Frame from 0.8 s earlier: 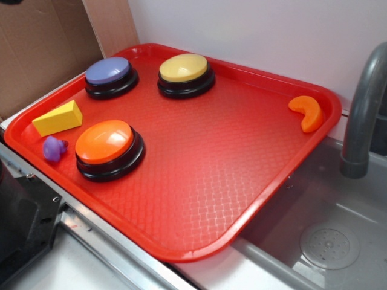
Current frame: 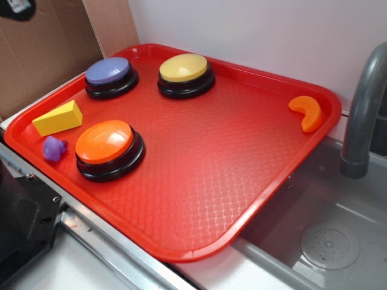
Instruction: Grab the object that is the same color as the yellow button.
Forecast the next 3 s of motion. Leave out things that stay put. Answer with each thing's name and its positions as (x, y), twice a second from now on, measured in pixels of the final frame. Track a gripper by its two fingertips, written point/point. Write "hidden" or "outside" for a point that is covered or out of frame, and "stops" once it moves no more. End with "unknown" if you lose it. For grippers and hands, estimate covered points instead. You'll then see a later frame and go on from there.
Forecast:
yellow wedge block: (59, 119) (59, 119) (59, 119) (59, 119) (70, 101) (84, 79) (93, 65)
robot's right gripper: (2, 14)/(30, 20) (13, 48)/(46, 59) (41, 96)/(68, 105) (59, 121)/(83, 130) (62, 119)/(78, 125) (78, 79)/(95, 84) (119, 64)/(132, 70)

